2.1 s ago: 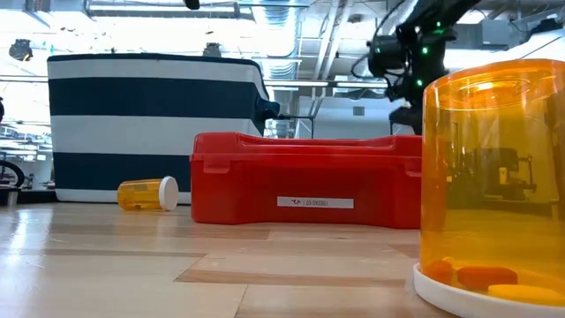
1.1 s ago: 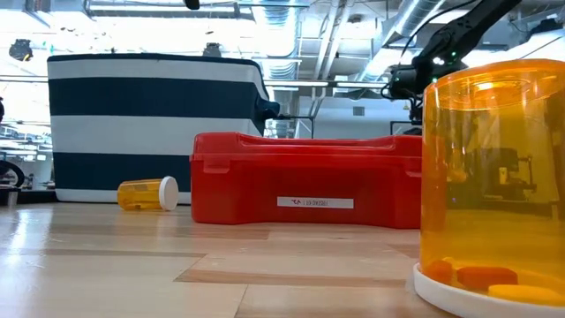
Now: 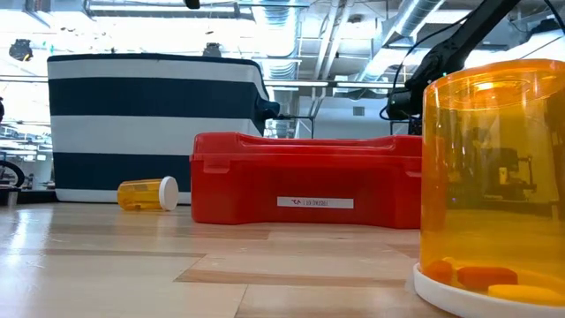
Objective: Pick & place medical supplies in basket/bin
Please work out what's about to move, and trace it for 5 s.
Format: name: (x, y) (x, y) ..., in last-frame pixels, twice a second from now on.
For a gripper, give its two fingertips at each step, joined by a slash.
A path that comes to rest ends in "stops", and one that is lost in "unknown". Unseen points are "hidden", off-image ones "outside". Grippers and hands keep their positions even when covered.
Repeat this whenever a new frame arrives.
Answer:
robot's right gripper: (439, 181)/(455, 177) (439, 180)/(460, 173) (417, 153)/(439, 151) (383, 100)/(400, 117) outside outside outside outside outside outside outside

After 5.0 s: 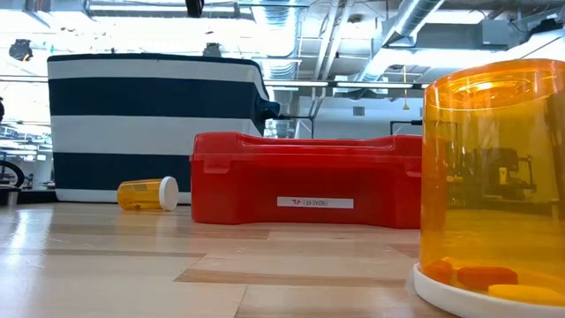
amber pill bottle with white cap: (503, 192) (503, 192) (503, 192) (503, 192) (503, 192) (497, 193) (494, 193) (425, 150) (348, 74) (354, 80) (375, 113)
robot's right gripper: outside outside/(403, 28) outside/(405, 6) outside/(410, 43) outside/(392, 71) outside/(405, 126) (561, 125)/(419, 128) (468, 103)/(373, 103) (368, 45)/(321, 52) (372, 45)/(346, 51) (369, 52)/(361, 56)

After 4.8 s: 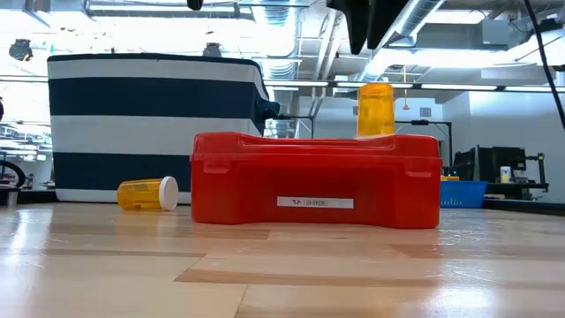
amber pill bottle with white cap: (375, 113) (374, 113) (374, 113) (374, 113) (375, 112) (373, 113) (373, 115) (384, 106) (403, 117) (425, 136) hidden
robot's right gripper: (372, 52)/(356, 56) (375, 31)/(368, 40) (394, 26)/(373, 49) (383, 67)/(361, 86) (383, 88)/(361, 103) (381, 99)/(363, 110) (379, 103)/(363, 109) (386, 95)/(376, 98) (405, 105)/(402, 104) (423, 128)/(423, 125) (420, 154)/(424, 150)

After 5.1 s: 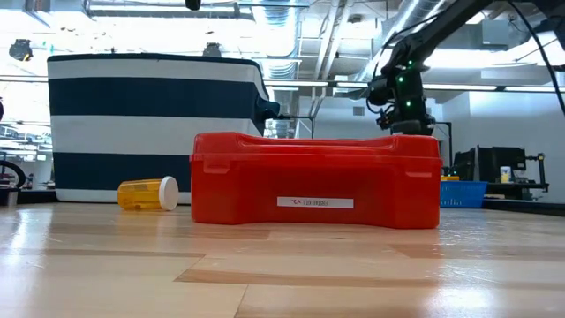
amber pill bottle with white cap: (148, 194) (148, 194) (148, 194) (148, 194) (148, 194) (148, 194) (148, 194) (148, 194) (149, 193) (160, 188) (187, 141)
red plastic first aid case: (316, 180) (316, 180) (316, 180) (316, 180) (316, 180) (316, 180) (316, 180) (316, 180) (316, 180) (316, 180) (337, 180)
robot's left gripper: outside outside outside outside (215, 8)/outside (161, 96)/(147, 92) (143, 156)/(123, 160) (140, 187)/(123, 196) (139, 206)/(129, 210) (150, 193)/(142, 191) (182, 146)/(177, 135)
robot's right gripper: (418, 159)/(422, 156) (415, 166)/(421, 163) (411, 153)/(415, 152) (365, 37)/(363, 49) outside outside outside outside outside outside outside

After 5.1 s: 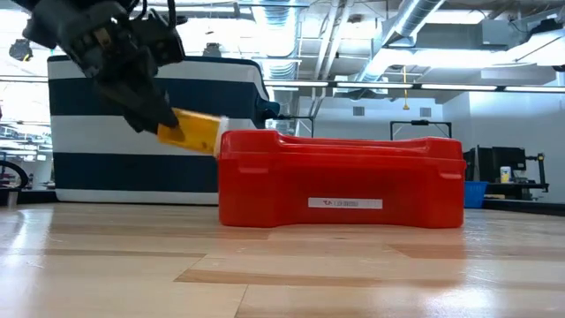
amber pill bottle with white cap: (192, 132) (213, 50) hidden hidden hidden hidden hidden hidden hidden hidden hidden
robot's left gripper: (183, 139)/(177, 127) (206, 37)/(200, 8) outside outside outside outside outside outside outside outside outside

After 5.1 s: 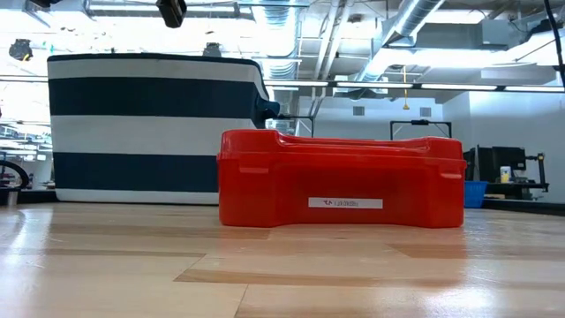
amber pill bottle with white cap: hidden hidden hidden hidden hidden hidden hidden (378, 77) (422, 116) (434, 139) hidden
robot's left gripper: outside outside outside outside outside outside (172, 4)/outside (168, 11)/outside (169, 27)/outside (178, 35)/outside (187, 35)/outside
robot's right gripper: outside outside outside outside outside outside outside/(308, 7) (375, 63)/(380, 74) (410, 106)/(423, 108) (425, 136)/(443, 135) (428, 145)/(448, 143)

